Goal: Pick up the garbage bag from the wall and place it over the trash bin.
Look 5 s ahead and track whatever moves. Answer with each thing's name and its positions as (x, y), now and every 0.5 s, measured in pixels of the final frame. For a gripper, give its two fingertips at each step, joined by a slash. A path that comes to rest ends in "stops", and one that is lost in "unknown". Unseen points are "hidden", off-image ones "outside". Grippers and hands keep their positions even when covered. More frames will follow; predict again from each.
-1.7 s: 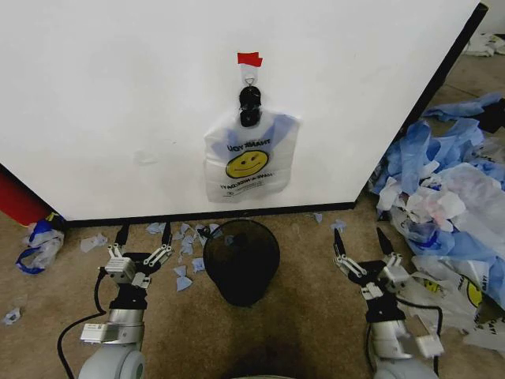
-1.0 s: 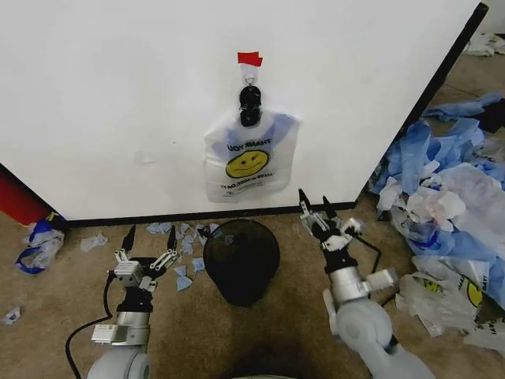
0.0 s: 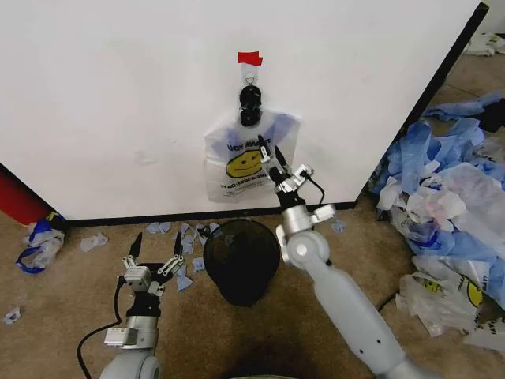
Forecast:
robot's left gripper: (142, 234)/(178, 233) (141, 235)/(177, 234) (136, 240)/(173, 238) (136, 241)/(172, 239) (140, 242)/(176, 240) (142, 244)/(177, 241) (142, 248)/(178, 245) (143, 249)/(178, 246) (145, 248)/(179, 245) (145, 246)/(180, 243) (148, 242)/(181, 240)
robot's right gripper: (275, 145)/(262, 136) (262, 134)/(249, 124) (255, 129)/(242, 119) (252, 125)/(239, 114) (249, 121)/(237, 111) (246, 122)/(238, 115) (245, 120)/(245, 119) (248, 119)/(248, 119) (255, 133)/(255, 133) (258, 152)/(258, 152) (264, 169)/(264, 169)

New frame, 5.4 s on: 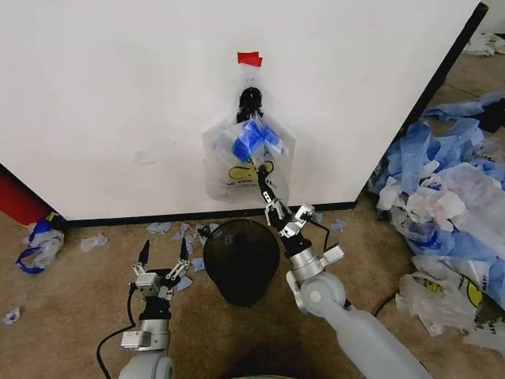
translucent smiley plastic bag with blue handles: (250, 156) (253, 159) (255, 165) (258, 169) (259, 170) (261, 172) (262, 178) (263, 184) (263, 183) (264, 180) (265, 178)
robot's right gripper: (261, 182)/(261, 182) (262, 195)/(262, 195) (271, 213)/(271, 213) (277, 222)/(277, 222) (282, 230)/(282, 230) (288, 240)/(288, 240) (291, 246)/(291, 246) (289, 250)/(289, 250) (289, 259)/(289, 259) (290, 253)/(290, 253) (290, 232)/(290, 233)

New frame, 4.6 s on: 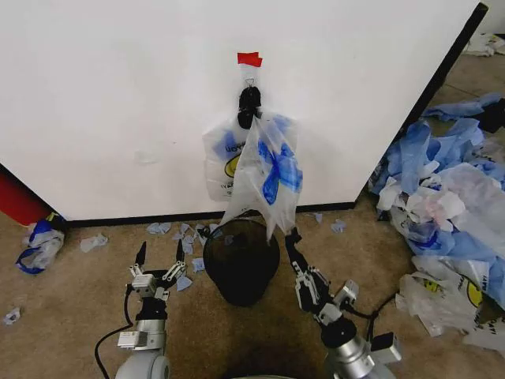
translucent smiley plastic bag with blue handles: (264, 180) (265, 177) (265, 174) (263, 174) (263, 173) (260, 171) (255, 171) (253, 171) (252, 171) (254, 171) (256, 173)
robot's left gripper: (146, 243)/(179, 240) (146, 240)/(179, 238) (145, 230)/(179, 229) (143, 213)/(177, 215) (161, 185)/(195, 192) (190, 183)/(220, 198) (196, 179)/(224, 194) (203, 181)/(223, 198) (175, 177)/(201, 186) (205, 170)/(228, 178) (228, 163)/(254, 173)
robot's right gripper: (290, 249)/(290, 249) (290, 231)/(290, 231) (287, 227)/(287, 227) (283, 232)/(283, 232) (279, 235)/(278, 235) (274, 234)/(274, 234) (258, 238)/(258, 239) (251, 240)/(250, 240) (251, 240)/(251, 240) (258, 241)/(258, 242) (262, 242)/(262, 242)

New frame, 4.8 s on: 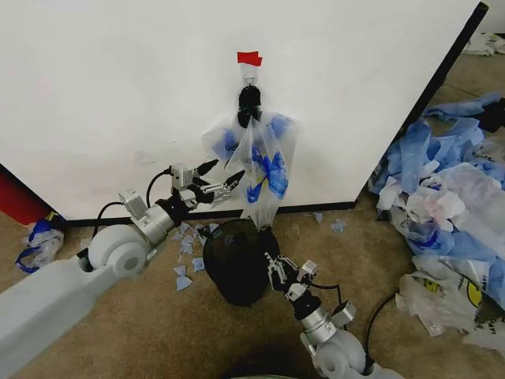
translucent smiley plastic bag with blue handles: (256, 172) (257, 173) (258, 174) (260, 174) (261, 174) (261, 174) (258, 174) (254, 171) (247, 167) (242, 167) (242, 168)
robot's left gripper: (218, 161)/(243, 171) (244, 169)/(270, 181) (260, 181)/(283, 190) (254, 182)/(276, 191) (250, 185)/(270, 193) (259, 181)/(269, 185) (263, 185)/(263, 186) (247, 169)/(247, 169) (220, 163)/(220, 163) (215, 161)/(215, 161) (213, 158)/(213, 158)

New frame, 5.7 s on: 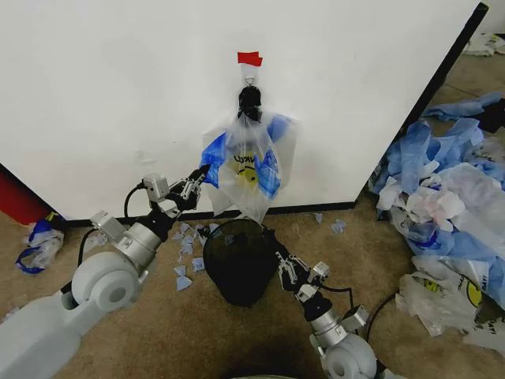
robot's left gripper: (207, 165)/(208, 165) (209, 169)/(209, 169) (213, 172)/(213, 172) (220, 170)/(220, 170) (220, 171)/(220, 171) stops
robot's right gripper: (274, 241)/(273, 241) (282, 234)/(275, 238) (307, 212)/(284, 230) (305, 190)/(285, 215) (285, 175)/(268, 196) (272, 171)/(257, 190) (264, 178)/(253, 191) (260, 181)/(253, 191) (259, 186)/(254, 193) (258, 186)/(258, 186) (282, 176)/(282, 176)

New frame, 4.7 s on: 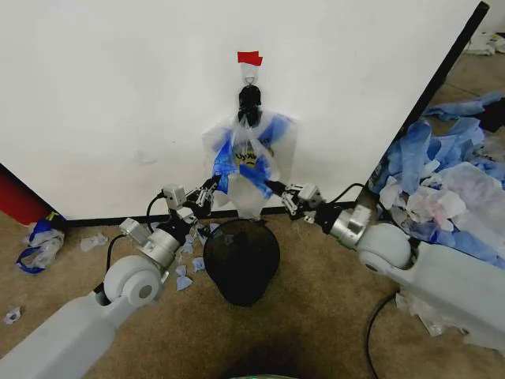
translucent smiley plastic bag with blue handles: (245, 169) (256, 167) (264, 169) (264, 174) (259, 175) (252, 174) (251, 179) (252, 195) (253, 208) (256, 214) (252, 220)
robot's left gripper: (219, 174)/(219, 174) (216, 174)/(216, 174) (209, 176)/(209, 176) (210, 176)/(210, 176) (197, 168)/(197, 168) (198, 159)/(198, 159) (199, 160)/(199, 160) (203, 177)/(204, 177) (206, 190)/(207, 190) (211, 204)/(212, 204) (203, 209)/(203, 209)
robot's right gripper: (265, 183)/(265, 183) (307, 174)/(306, 174) (323, 173)/(323, 173) (332, 181)/(332, 181) (326, 179)/(326, 179) (313, 178)/(313, 178) (311, 185)/(311, 185) (307, 197)/(307, 197) (308, 204)/(308, 204) (311, 205)/(311, 205) (305, 214)/(305, 214)

